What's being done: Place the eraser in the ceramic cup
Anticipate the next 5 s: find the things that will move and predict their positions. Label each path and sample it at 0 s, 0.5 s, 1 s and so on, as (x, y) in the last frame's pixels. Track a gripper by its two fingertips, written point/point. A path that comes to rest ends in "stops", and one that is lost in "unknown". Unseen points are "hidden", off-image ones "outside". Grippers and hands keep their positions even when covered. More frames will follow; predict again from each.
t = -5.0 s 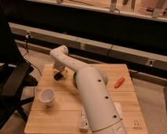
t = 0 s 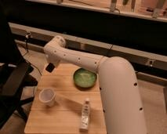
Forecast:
black eraser: (50, 68) (50, 68) (50, 69) (50, 70) (50, 71) (49, 71) (49, 72) (49, 73) (49, 74) (49, 74) (49, 75)
robot's right gripper: (55, 65)/(54, 64) (54, 66)/(53, 65) (53, 67)/(52, 66) (53, 67)/(52, 67) (53, 68)/(52, 67) (53, 69)/(52, 68) (53, 69)/(52, 69) (53, 70)/(52, 69) (53, 70)/(52, 70) (53, 71)/(52, 71) (53, 72)/(52, 71)

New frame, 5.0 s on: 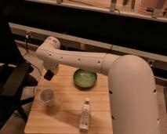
black eraser: (49, 75) (49, 76) (49, 76) (49, 77) (50, 78) (50, 78) (50, 79) (50, 80) (50, 81) (50, 81) (51, 82)
robot's right gripper: (53, 72)/(52, 71) (53, 73)/(52, 72) (53, 74)/(52, 73) (54, 74)/(53, 74) (54, 75)/(53, 75) (54, 76)/(53, 75) (54, 76)/(53, 76) (54, 76)/(53, 76) (54, 77)/(53, 77) (54, 78)/(53, 77) (54, 78)/(53, 78)

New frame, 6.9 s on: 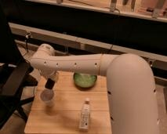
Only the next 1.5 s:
black eraser: (50, 84) (46, 87) (43, 91) (43, 94)
robot's right gripper: (54, 80)/(52, 80) (49, 83)/(48, 83) (52, 89)/(40, 86) (55, 92)/(37, 88)

